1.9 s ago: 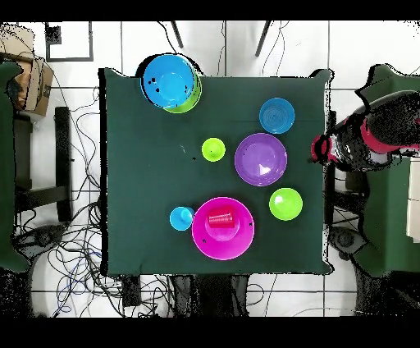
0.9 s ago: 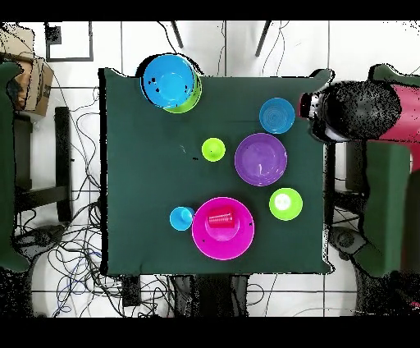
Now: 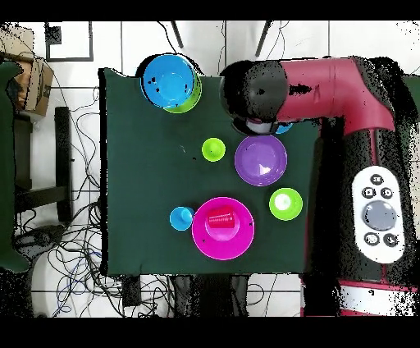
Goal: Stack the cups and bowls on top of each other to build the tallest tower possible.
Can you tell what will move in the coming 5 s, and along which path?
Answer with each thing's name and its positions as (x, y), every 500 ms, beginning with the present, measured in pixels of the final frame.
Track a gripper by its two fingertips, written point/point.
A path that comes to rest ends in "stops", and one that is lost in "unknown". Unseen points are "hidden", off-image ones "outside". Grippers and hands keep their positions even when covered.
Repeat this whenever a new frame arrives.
gripper: (265, 109)/(282, 114) (272, 104)/(288, 110) (278, 109)/(292, 117) (265, 116)/(277, 125) (247, 115)/(258, 124) (244, 111)/(254, 121) (260, 116)/(270, 126) (264, 120)/(272, 131) (253, 110)/(260, 122) (250, 103)/(257, 117) (247, 89)/(252, 105)

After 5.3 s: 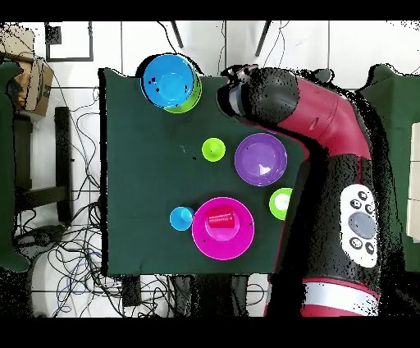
gripper: (247, 80)/(253, 96) (243, 73)/(248, 89) (238, 71)/(244, 87) (227, 69)/(233, 84) (221, 60)/(228, 76) (230, 65)/(237, 80) (233, 76)/(240, 90) (231, 82)/(238, 95) (229, 82)/(236, 96) (227, 82)/(235, 96) (226, 95)/(233, 108)

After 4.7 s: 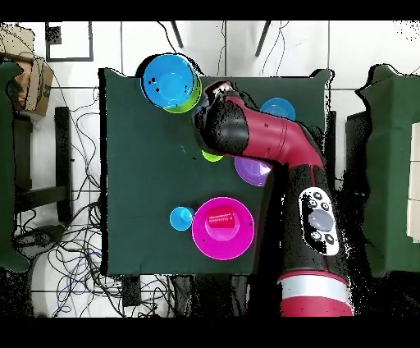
small green cup: (213, 150) hidden hidden hidden (213, 150) (213, 150) (207, 156) (212, 148) stops
gripper: (227, 85)/(234, 99) (225, 99)/(232, 112) (224, 103)/(231, 116) (224, 103)/(230, 115) (225, 110)/(230, 122) (223, 126)/(228, 137) (214, 133)/(220, 144) (208, 134)/(214, 146) (212, 124)/(218, 136) stops

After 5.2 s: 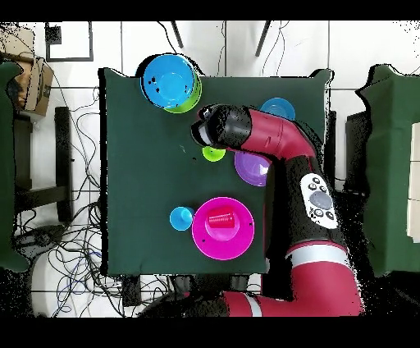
small green cup: (213, 150) (213, 150) hidden hidden hidden hidden (214, 150) (213, 151) (212, 155) (215, 161) (218, 164)
gripper: (212, 117)/(219, 130) (216, 118)/(223, 130) (218, 124)/(225, 136) (220, 129)/(227, 140) (218, 133)/(225, 144) (214, 144)/(221, 155) (211, 155)/(218, 166) (211, 158)/(218, 169) (214, 163)/(220, 174) (220, 172)/(226, 182) (225, 182)/(225, 182)

